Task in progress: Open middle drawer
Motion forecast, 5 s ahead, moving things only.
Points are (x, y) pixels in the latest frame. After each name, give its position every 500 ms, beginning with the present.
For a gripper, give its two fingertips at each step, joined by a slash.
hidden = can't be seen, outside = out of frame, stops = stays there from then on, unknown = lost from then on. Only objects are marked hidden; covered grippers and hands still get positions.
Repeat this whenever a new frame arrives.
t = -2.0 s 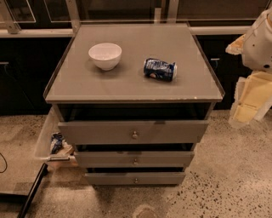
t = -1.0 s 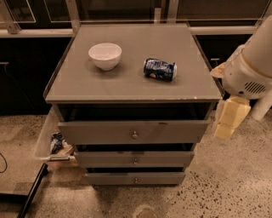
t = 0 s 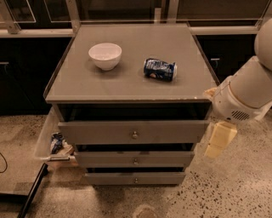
robot gripper: (204, 93)/(209, 157) (196, 116)/(198, 176) (189, 135)/(192, 190) (188, 138)/(188, 193) (187, 146)/(185, 198) (185, 148)/(183, 200) (184, 149)/(183, 201) (179, 148)/(179, 198) (173, 146)/(175, 195) (172, 147)/(174, 195) (170, 148)/(172, 194)

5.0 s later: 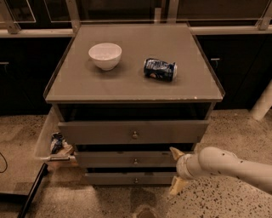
robot gripper: (170, 148)/(172, 194) (167, 147)/(170, 193) (164, 145)/(168, 189) (162, 143)/(165, 185) (162, 143)/(164, 184) (163, 143)/(164, 182) (164, 144)/(163, 180) (161, 146)/(160, 172) (160, 151)/(159, 165) stops

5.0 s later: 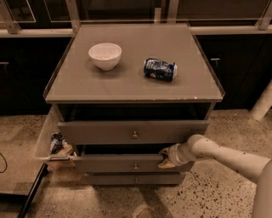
gray middle drawer: (134, 161) (134, 163) (134, 164) (134, 164) (134, 164) (134, 164) (134, 166) (133, 168) (133, 167) (133, 169) (133, 171)
robot gripper: (159, 152)/(159, 166) (161, 157)/(160, 171) (161, 158)/(160, 172) (161, 158)/(160, 173) (160, 157)/(161, 175) (160, 158)/(161, 176) (161, 163)/(160, 177) (162, 166)/(161, 180) (162, 165)/(161, 179) (163, 168)/(165, 189) (166, 173)/(168, 194)

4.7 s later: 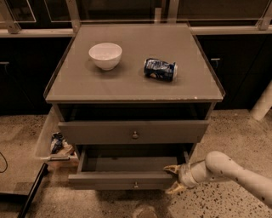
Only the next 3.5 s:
gray middle drawer: (133, 169) (133, 173) (133, 176) stops
robot gripper: (164, 169)/(166, 192) (167, 176)/(169, 195) (170, 183)/(171, 198) (170, 183)/(171, 199) (170, 184)/(171, 199) (170, 178)/(176, 209) (170, 166)/(183, 214) (171, 157)/(186, 209)

